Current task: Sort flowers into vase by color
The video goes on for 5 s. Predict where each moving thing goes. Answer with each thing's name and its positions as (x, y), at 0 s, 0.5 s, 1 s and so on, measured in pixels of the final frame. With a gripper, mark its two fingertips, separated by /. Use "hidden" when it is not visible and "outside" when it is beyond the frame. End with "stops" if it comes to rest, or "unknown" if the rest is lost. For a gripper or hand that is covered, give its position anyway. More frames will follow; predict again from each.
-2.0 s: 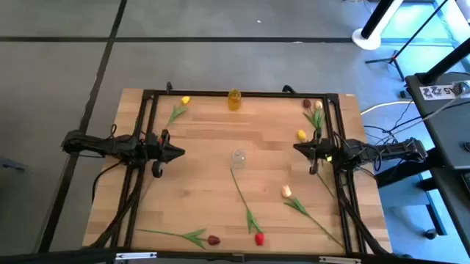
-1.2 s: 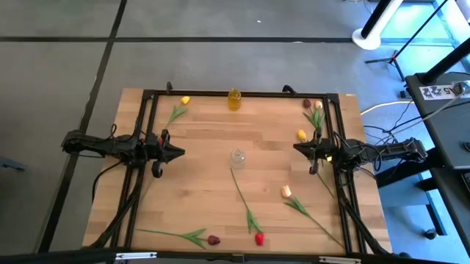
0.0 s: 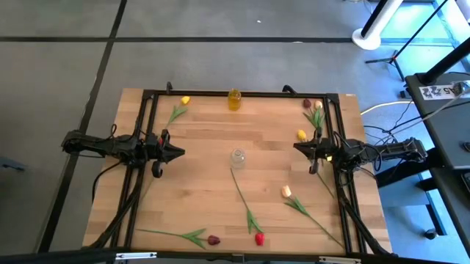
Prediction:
yellow tulip: (314, 161) (314, 161) (314, 161) (314, 161) (314, 161) (314, 161) (278, 129) (252, 86) (245, 64) (243, 57) (244, 55)
robot's right gripper: (293, 146)/(293, 145) (293, 147)/(293, 146) (285, 149)/(288, 142) (293, 143)/(300, 136) (304, 146)/(312, 142) (302, 145)/(306, 143) (277, 124)/(277, 123) (247, 69)/(247, 69) (246, 41)/(246, 41) stops

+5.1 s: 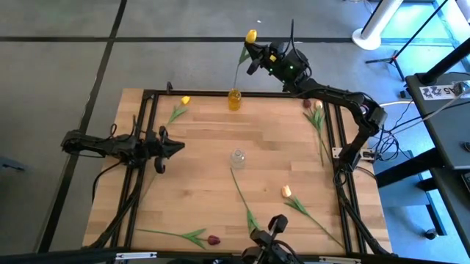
yellow tulip: (245, 55) (242, 63) (242, 74) (247, 79) stops
yellow tulip: (172, 121) (172, 121) (172, 121) (172, 121) (172, 121) (172, 121) (174, 120) (186, 108) (209, 79) (224, 60) (232, 55)
red tulip: (156, 167) (156, 167) (156, 167) (156, 167) (156, 167) (156, 167) (157, 167) (161, 169) (166, 172) stops
robot's left gripper: (185, 144)/(185, 146) (188, 131)/(188, 132) (184, 109)/(186, 110) (176, 107)/(181, 109) (173, 108)/(178, 110) (173, 109)/(179, 111) (179, 110)/(181, 111) (184, 104)/(184, 104) (212, 78)/(212, 78) (226, 47)/(226, 47) (232, 48)/(232, 48)
robot's right gripper: (246, 42)/(246, 42) (242, 51)/(243, 51) (238, 69)/(242, 65) (244, 80)/(255, 71) (247, 83)/(258, 73) (253, 86)/(263, 76) (258, 90)/(268, 80) (267, 96)/(278, 82) (255, 121)/(263, 104) (254, 136)/(263, 119) (255, 134)/(264, 118)

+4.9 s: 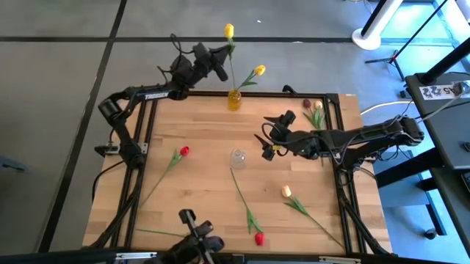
yellow tulip: (231, 53) (236, 63) (242, 74) stops
dark purple tulip: (316, 127) (316, 127) (316, 127) (316, 127) (316, 127) (311, 127) (297, 126) (258, 131) (250, 128) (244, 136) (245, 140)
robot's left gripper: (230, 47)/(230, 47) (236, 57)/(236, 57) (231, 69)/(233, 73) (212, 135)/(210, 141) (201, 188)/(199, 193) (199, 193)/(197, 198) (199, 192)/(197, 197) (198, 176)/(197, 181) (184, 161)/(186, 168) (176, 157)/(180, 162) (176, 156)/(180, 161)
robot's right gripper: (255, 134)/(264, 118) (256, 135)/(266, 120) (264, 137)/(274, 122) (293, 117)/(307, 110) (304, 113)/(312, 111) (308, 113)/(311, 112) (289, 107)/(289, 107) (258, 121)/(258, 121) (252, 120)/(252, 120) (244, 130)/(245, 127) (244, 144)/(247, 129)

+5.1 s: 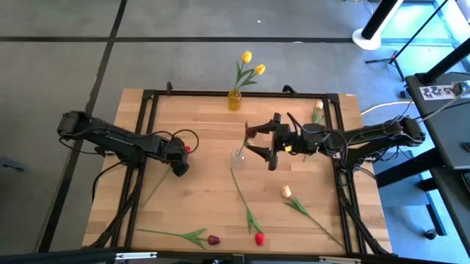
dark purple tulip: (245, 141) (247, 146) (249, 152) stops
red tulip: (167, 172) (189, 159) (210, 146) (219, 139) (226, 132) (232, 139) (229, 143) (224, 143) stops
robot's left gripper: (176, 157)/(180, 161) (186, 155)/(186, 156) (217, 138)/(217, 138) (220, 114)/(220, 114) (224, 116)/(224, 116) (234, 129)/(234, 132) (217, 134)/(217, 142) (182, 153)/(182, 161) (186, 204)/(186, 212) (187, 239)/(187, 246) (182, 244)/(181, 252)
robot's right gripper: (246, 145)/(248, 129) (255, 142)/(257, 125) (261, 142)/(265, 124) (262, 142)/(267, 123) (262, 143)/(266, 125) (262, 146)/(266, 128) (269, 142)/(274, 123) (280, 178)/(279, 156) (277, 229)/(269, 212) (269, 256)/(258, 239) (263, 258)/(255, 243)

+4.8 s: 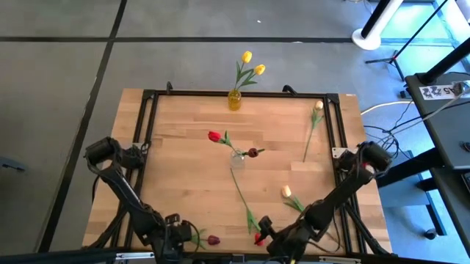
red tulip: (248, 211) (248, 211) (248, 211) (245, 219) (242, 226) (241, 193) (240, 150) (238, 148) (236, 146) (235, 146) (239, 152)
robot's left gripper: (183, 243)/(183, 250) (181, 245)/(181, 252) (187, 241)/(186, 249) (191, 238)/(190, 245) (187, 222)/(186, 231) (184, 220)/(184, 228) (186, 223)/(185, 231) (188, 224)/(187, 232) (189, 224)/(188, 232) (191, 226)/(190, 234) (189, 233)/(189, 241)
robot's right gripper: (264, 260)/(255, 244) (267, 248)/(257, 234) (263, 232)/(252, 224) (251, 227)/(247, 223) (238, 234)/(238, 233) (221, 212)/(221, 212) (232, 144)/(232, 144) (235, 137)/(235, 137) (233, 138)/(234, 137) (232, 143)/(237, 137) (235, 154)/(247, 139)

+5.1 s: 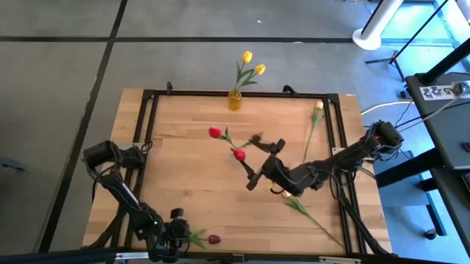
dark purple tulip: (248, 145) (248, 145) (249, 139) (238, 132) (239, 131) (239, 131) (239, 131) (246, 132) (254, 134) stops
red tulip: (240, 153) (248, 159) (239, 149) (238, 151) (237, 151) (236, 151) (236, 150) (236, 149) (236, 148) (237, 149) (239, 150)
dark purple tulip: (185, 236) (189, 230) (207, 210) (222, 180) (221, 167) (211, 161) (227, 139) (230, 132) (230, 129) (234, 140) (238, 144)
robot's left gripper: (191, 233)/(191, 240) (195, 231)/(195, 232) (207, 212)/(207, 212) (220, 175)/(220, 176) (222, 171)/(222, 171) (216, 163)/(216, 163) (231, 139)/(231, 139) (234, 131)/(234, 131) (230, 131)/(230, 131) (232, 142)/(232, 142) (235, 146)/(235, 147)
robot's right gripper: (237, 157)/(249, 141) (250, 164)/(261, 148) (242, 145)/(253, 133) (239, 151)/(248, 138) (239, 156)/(248, 140) (248, 160)/(255, 143) (250, 155)/(258, 139) (249, 156)/(258, 140) (249, 154)/(258, 138) (241, 149)/(247, 129) (229, 148)/(233, 132)

